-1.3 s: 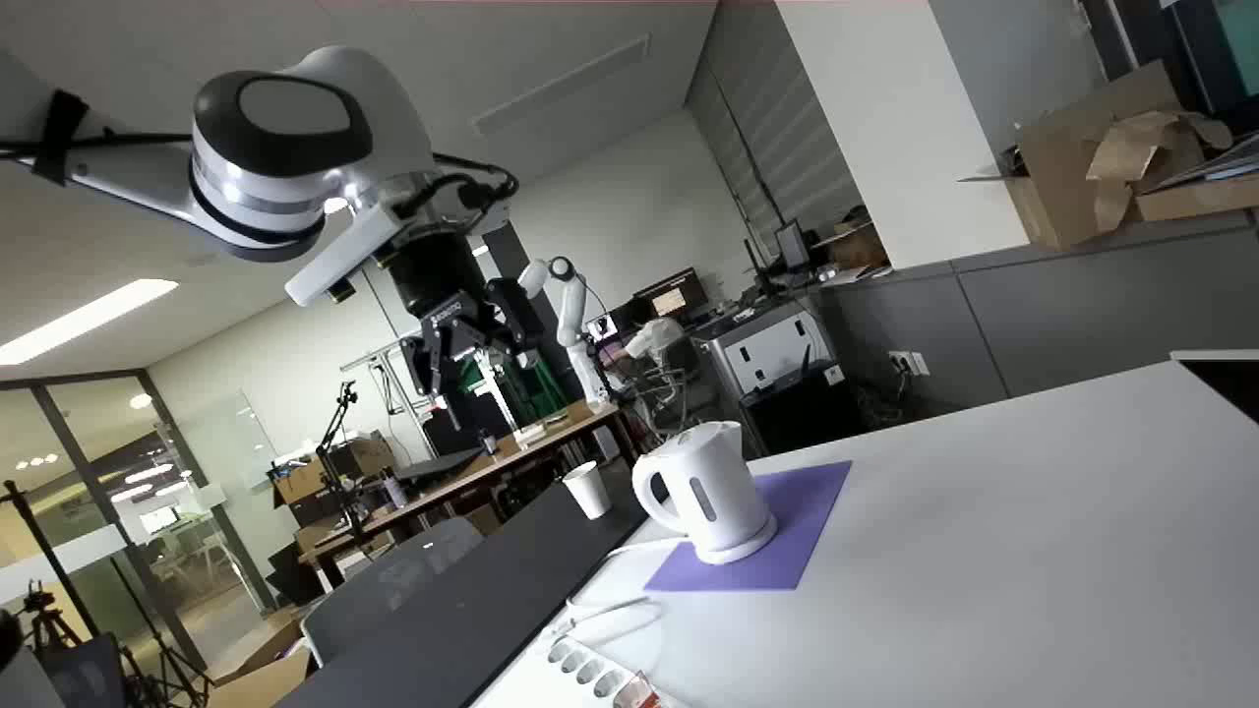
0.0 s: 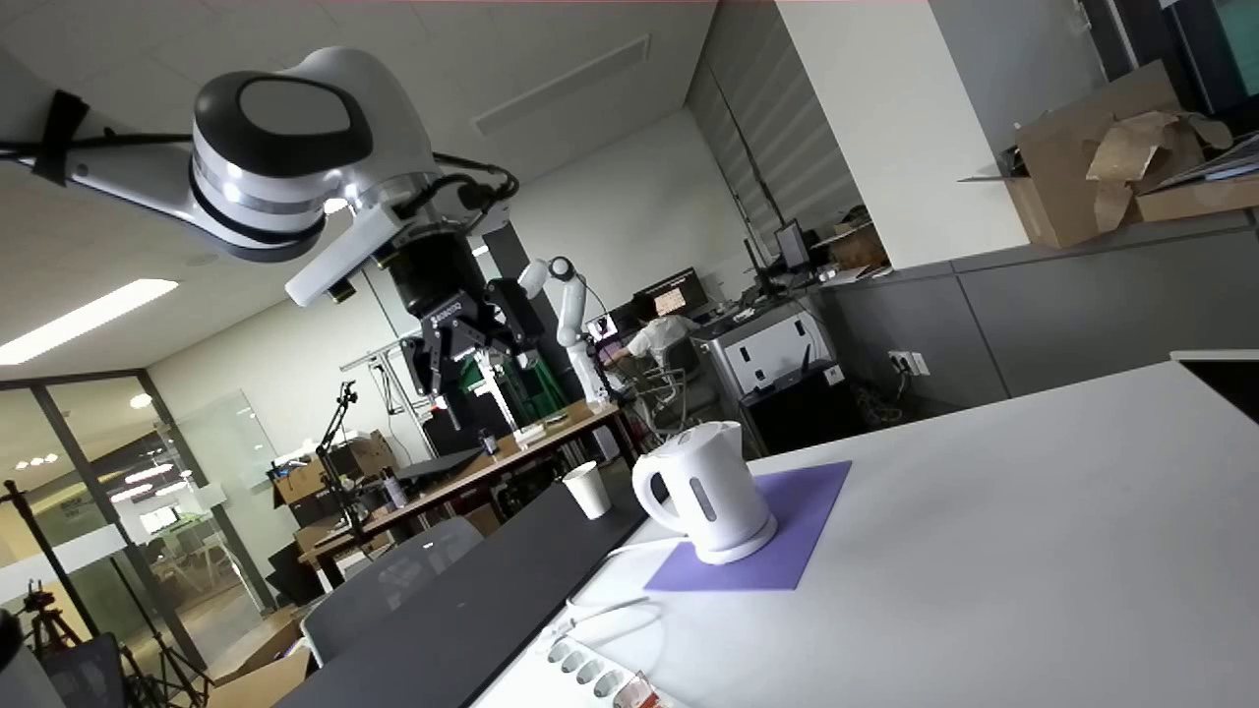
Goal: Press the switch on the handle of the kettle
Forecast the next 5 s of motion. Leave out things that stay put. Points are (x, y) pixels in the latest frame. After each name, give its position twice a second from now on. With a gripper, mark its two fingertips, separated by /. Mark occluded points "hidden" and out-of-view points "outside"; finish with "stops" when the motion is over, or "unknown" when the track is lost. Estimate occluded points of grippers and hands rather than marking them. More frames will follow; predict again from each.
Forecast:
gripper: (535, 394)/(472, 424) (535, 394)/(472, 424) (535, 394)/(472, 424) (544, 389)/(482, 420) (574, 383)/(517, 419) (604, 396)/(578, 419) (621, 392)/(620, 393) (621, 397)/(620, 397) (621, 396)/(620, 397) (619, 399)/(619, 399) (610, 416)/(610, 416)

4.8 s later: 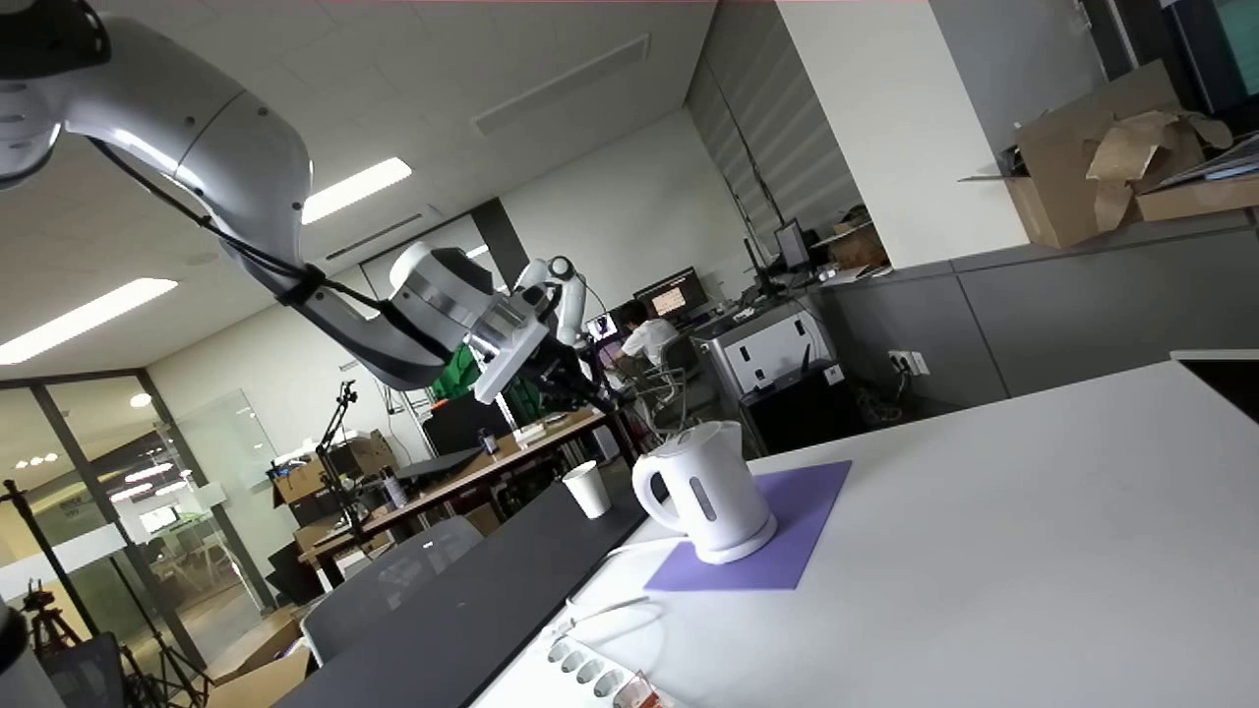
gripper: (611, 409)/(611, 410) (614, 424)/(614, 425) (624, 437)/(624, 438) (631, 444)/(630, 444) (638, 451)/(637, 451) (644, 452)/(644, 452) (643, 449)/(643, 450) (628, 406)/(628, 406) (626, 383)/(609, 400) (630, 375)/(595, 409) (630, 379)/(594, 414)

